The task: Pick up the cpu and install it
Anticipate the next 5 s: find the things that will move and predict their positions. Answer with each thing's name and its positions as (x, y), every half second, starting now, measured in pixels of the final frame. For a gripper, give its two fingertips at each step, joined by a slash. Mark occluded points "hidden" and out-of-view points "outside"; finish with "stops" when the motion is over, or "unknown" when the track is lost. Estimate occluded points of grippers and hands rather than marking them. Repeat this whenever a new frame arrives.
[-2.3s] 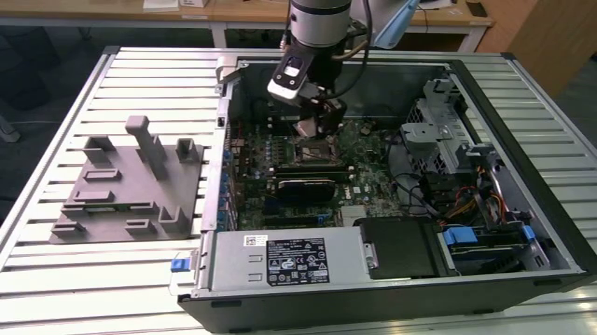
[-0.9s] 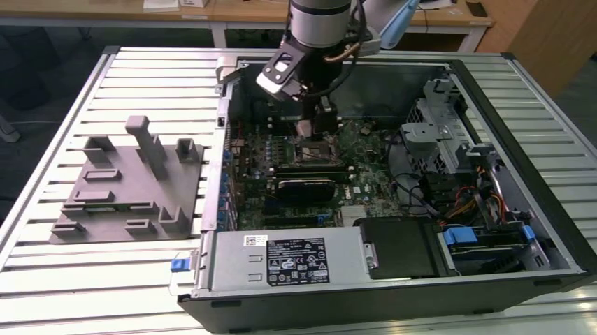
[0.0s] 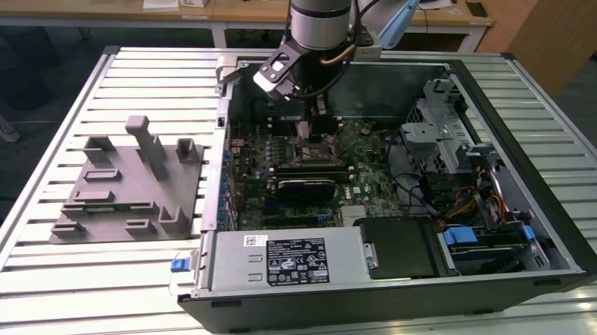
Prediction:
silver square CPU: (311, 129) (312, 131) (312, 133) (312, 134) (312, 135) (313, 136) (314, 138) (315, 139) stops
gripper: (315, 141)/(311, 124) (316, 144)/(313, 126) (316, 145)/(313, 128) (316, 146)/(313, 129) (316, 146)/(313, 129) (316, 147)/(314, 130) (317, 150)/(315, 133) stops

